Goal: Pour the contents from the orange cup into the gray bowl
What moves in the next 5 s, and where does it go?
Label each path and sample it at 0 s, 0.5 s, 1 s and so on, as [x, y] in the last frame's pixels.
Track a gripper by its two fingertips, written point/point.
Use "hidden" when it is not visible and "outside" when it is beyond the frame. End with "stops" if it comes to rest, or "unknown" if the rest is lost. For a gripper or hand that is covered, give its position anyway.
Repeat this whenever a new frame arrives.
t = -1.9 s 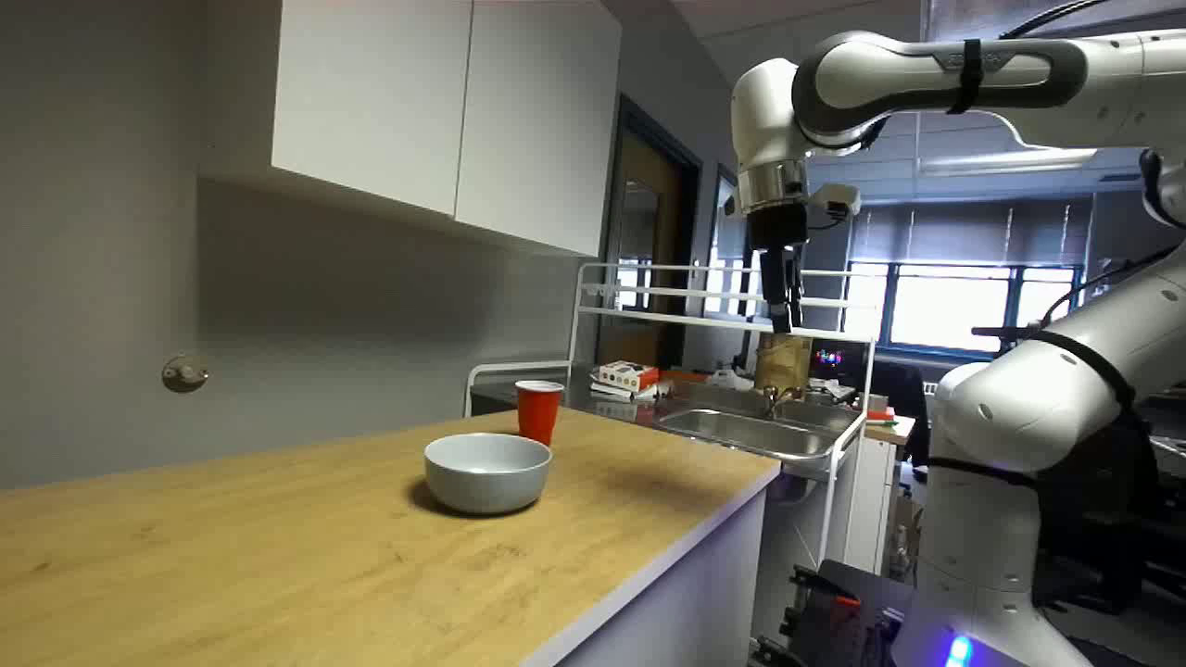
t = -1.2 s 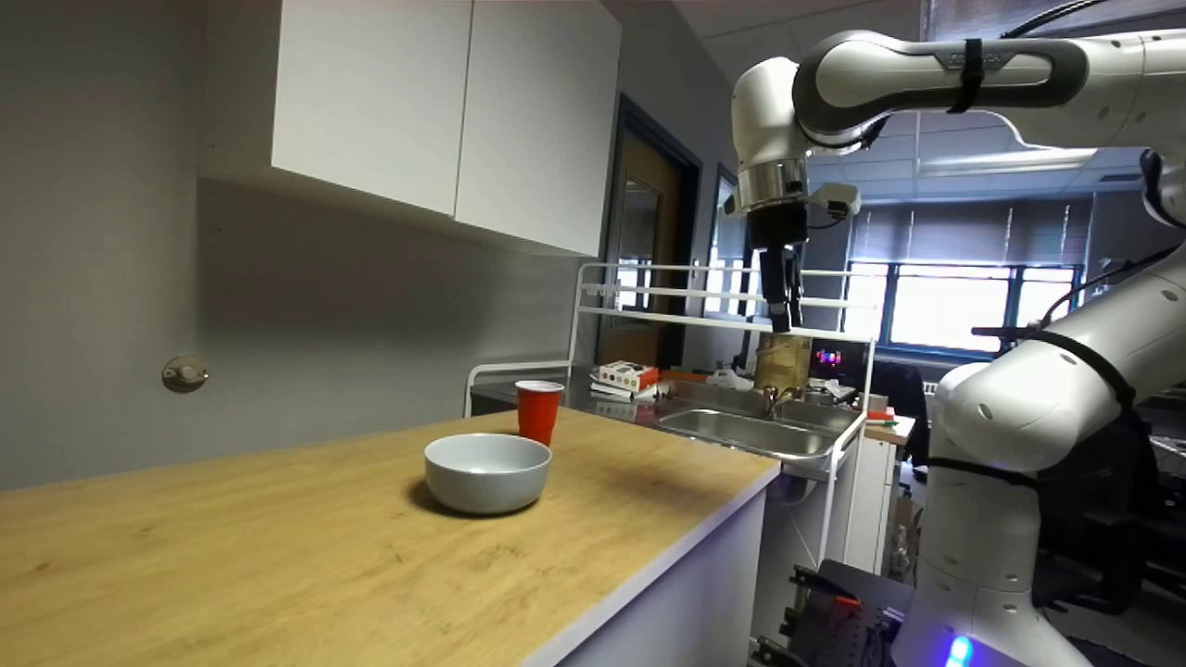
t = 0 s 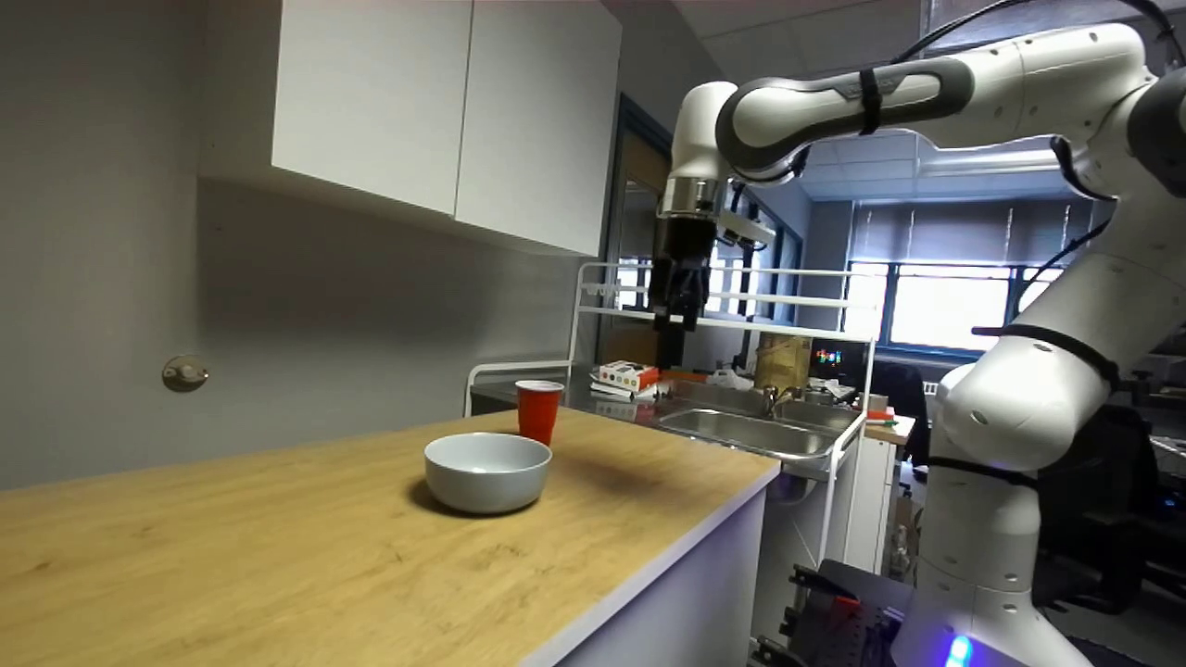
gripper: [685, 329]/[660, 331] [616, 312]/[580, 311] [586, 302]/[548, 300] [579, 346]/[543, 349] [573, 370]/[536, 373] [570, 369]/[532, 371] [576, 368]/[538, 370] [580, 367]/[541, 371] [579, 370]/[541, 373] [574, 391]/[536, 395] [565, 412]/[543, 415]

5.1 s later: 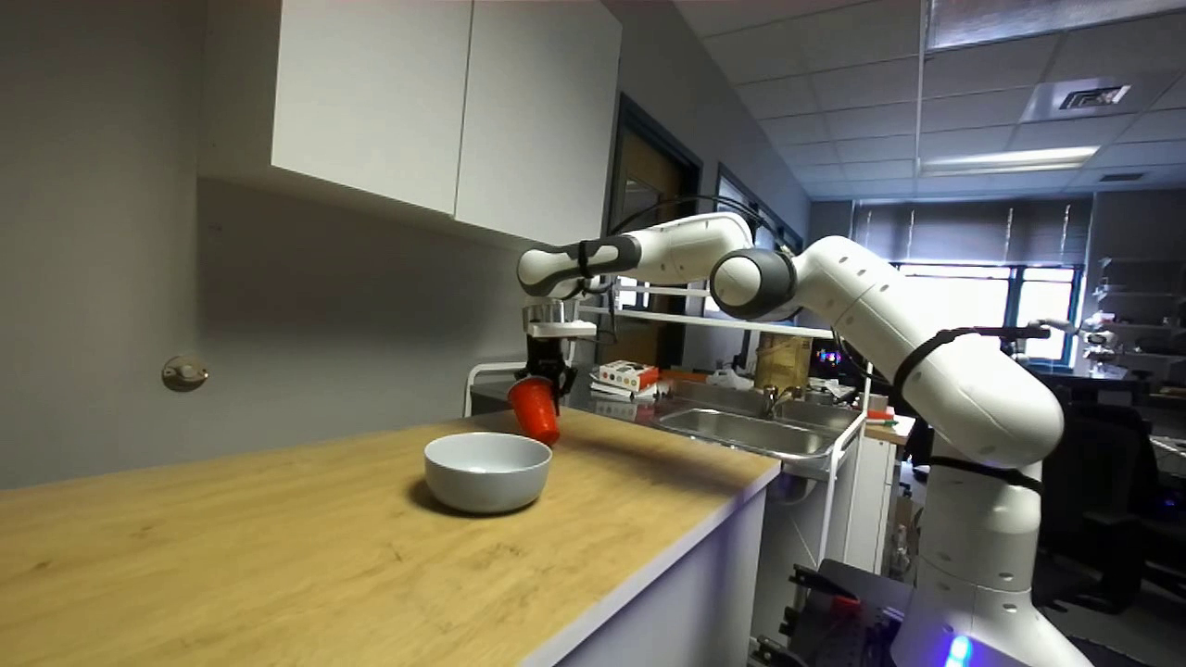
orange plastic cup: [534, 409] [513, 407] [487, 393] [490, 386] [514, 381] [531, 382] [535, 385] [517, 384] hidden hidden hidden
gripper: [558, 413]/[542, 415] [529, 402]/[527, 402] [507, 373]/[504, 373] [500, 355]/[497, 356] [527, 356]/[524, 358] [560, 347]/[558, 349] [553, 353]/[550, 354] [533, 353]/[530, 355] [533, 340]/[529, 341] [549, 333]/[546, 334] [556, 311]/[553, 312]

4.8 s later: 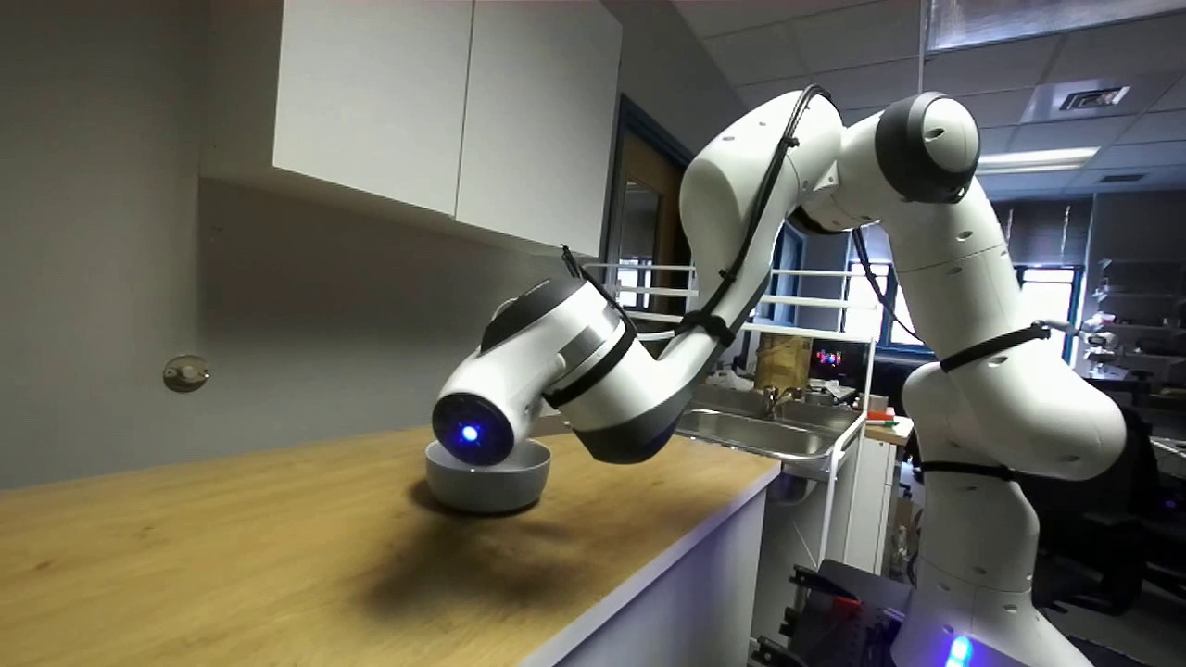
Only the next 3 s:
orange plastic cup: hidden hidden [565, 291] [556, 305] [546, 313] [540, 307] [534, 301]
gripper: [549, 317]/[545, 318] [568, 303]/[565, 303] [578, 292]/[575, 292] [570, 298]/[567, 298] [555, 323]/[552, 323] [551, 313]/[548, 313] [549, 303]/[546, 302]

